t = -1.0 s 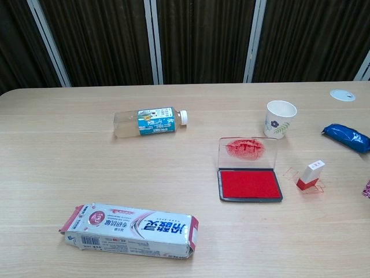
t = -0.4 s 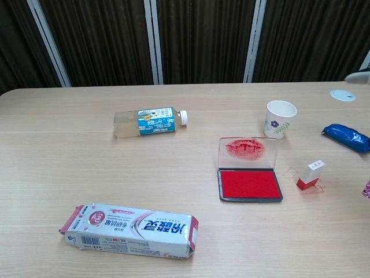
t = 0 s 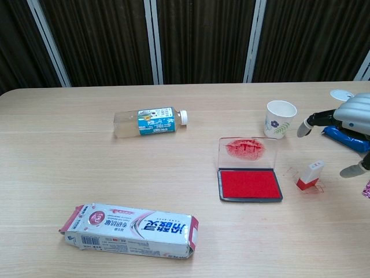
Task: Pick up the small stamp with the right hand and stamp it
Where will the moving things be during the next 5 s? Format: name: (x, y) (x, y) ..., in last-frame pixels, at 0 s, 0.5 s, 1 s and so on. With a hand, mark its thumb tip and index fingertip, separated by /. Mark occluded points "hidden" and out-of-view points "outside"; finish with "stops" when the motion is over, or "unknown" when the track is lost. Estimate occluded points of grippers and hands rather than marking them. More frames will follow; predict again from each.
small white stamp with red base: (310, 175) (310, 175) (310, 175) (307, 174) (280, 163) (262, 170) (259, 174) (269, 172) (293, 162) (315, 170) (320, 173)
right robot hand: (341, 174)/(299, 135) (325, 180)/(298, 158) (320, 179)/(303, 165) (314, 174)/(305, 165) (286, 164)/(276, 155) (266, 170)/(258, 162) (262, 174)/(254, 167) (271, 173)/(263, 165) (297, 162)/(289, 154) (318, 170)/(311, 161) (323, 173)/(314, 165)

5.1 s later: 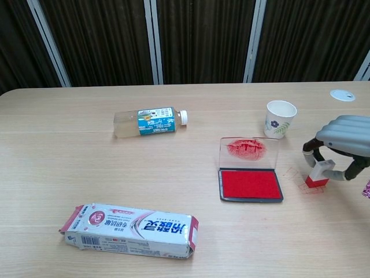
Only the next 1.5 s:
right robot hand: (323, 173)/(313, 166) (328, 175)/(305, 161) (365, 147)/(331, 107) outside

